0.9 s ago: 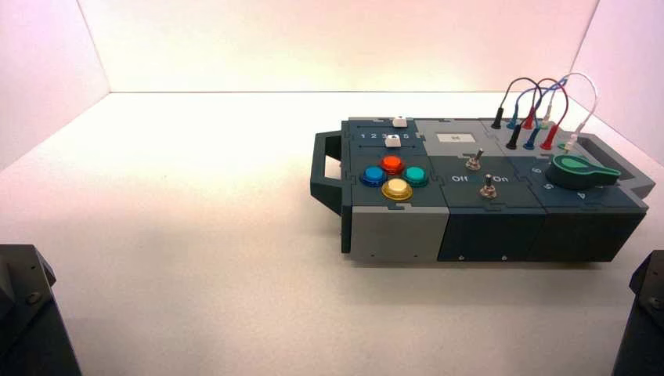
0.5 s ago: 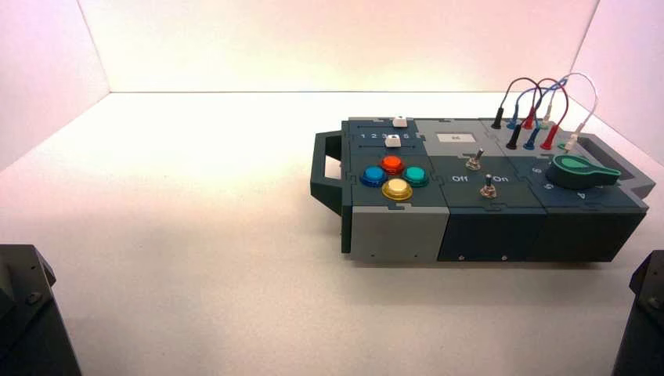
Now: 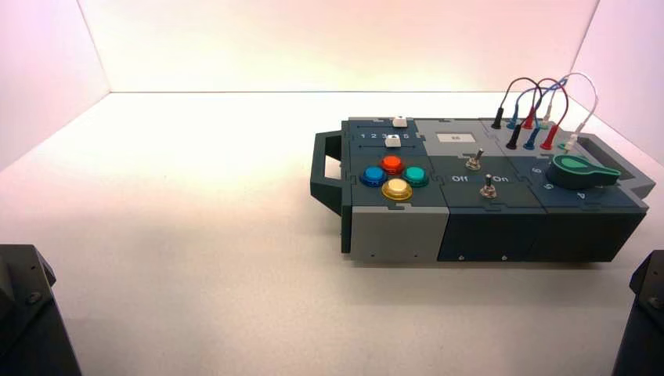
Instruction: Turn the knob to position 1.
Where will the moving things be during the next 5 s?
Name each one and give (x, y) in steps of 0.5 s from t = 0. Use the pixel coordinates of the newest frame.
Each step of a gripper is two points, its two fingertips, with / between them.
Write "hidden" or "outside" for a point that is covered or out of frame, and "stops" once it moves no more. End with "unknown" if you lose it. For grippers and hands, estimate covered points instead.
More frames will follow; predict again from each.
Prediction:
robot's right gripper: outside outside (662, 153)/(662, 153) (641, 166)/(641, 166) (637, 173)/(637, 173) (632, 174)/(632, 174) (631, 167)/(631, 167) (628, 177)/(628, 177) (623, 184)/(623, 184) (618, 173)/(618, 173) (614, 166)/(614, 166)

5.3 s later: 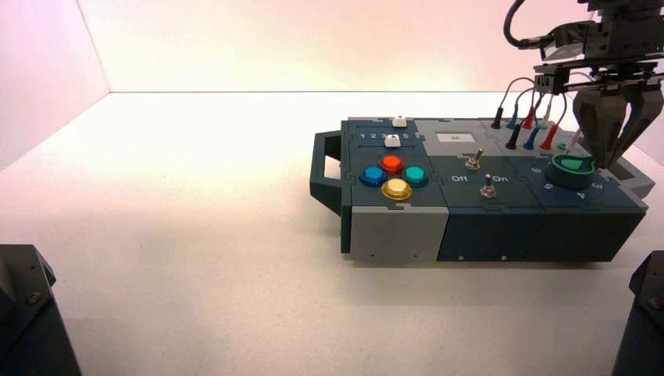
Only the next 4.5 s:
robot's right gripper: (610, 160)/(610, 160) (604, 158)/(604, 158) (597, 150)/(597, 150) (592, 151)/(592, 151) (587, 146)/(587, 146) (585, 149)/(585, 149) (579, 147)/(579, 147) (575, 149)/(575, 149) (578, 147)/(578, 147) (584, 120)/(584, 120)

